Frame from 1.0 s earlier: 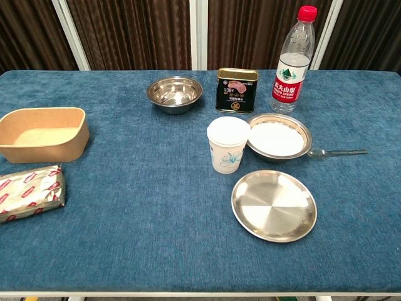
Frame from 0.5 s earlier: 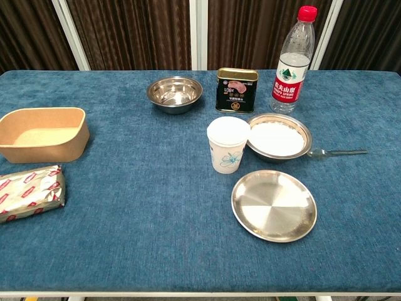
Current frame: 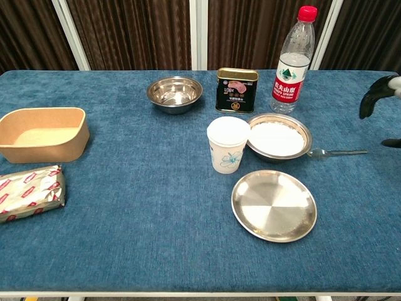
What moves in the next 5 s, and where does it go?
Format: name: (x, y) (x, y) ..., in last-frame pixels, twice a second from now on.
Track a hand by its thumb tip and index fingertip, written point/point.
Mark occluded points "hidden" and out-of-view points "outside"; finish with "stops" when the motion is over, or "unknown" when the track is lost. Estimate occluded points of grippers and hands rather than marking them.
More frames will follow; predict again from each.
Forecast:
clear plastic spoon: (335, 153) (335, 153) (335, 153) (334, 153) (333, 154) (338, 144) (328, 119) (295, 130) (282, 133) (286, 128) (296, 125)
five-fingered robot hand: (382, 143)/(362, 117) (354, 153)/(340, 137) (347, 158)/(338, 146) (346, 158)/(340, 149) (344, 157)/(339, 150) (352, 147)/(347, 140) (343, 119)/(336, 114) (312, 123)/(305, 119) (295, 127)/(288, 123) (304, 122)/(297, 119) (313, 123)/(307, 119)

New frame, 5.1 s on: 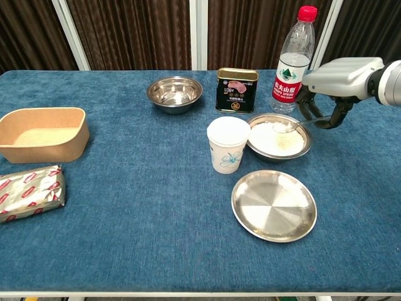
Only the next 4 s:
clear plastic spoon: (298, 124) (271, 108) (246, 108) (241, 106) (238, 105) (243, 102) (264, 124) (280, 175) (273, 192)
five-fingered robot hand: (315, 124)/(310, 119) (288, 107)/(280, 102) (261, 101)/(253, 98) (256, 92)/(245, 91) (254, 92)/(242, 92) (261, 91)/(250, 88) (283, 118)/(275, 111) (296, 175)/(291, 167) (288, 189)/(287, 183)

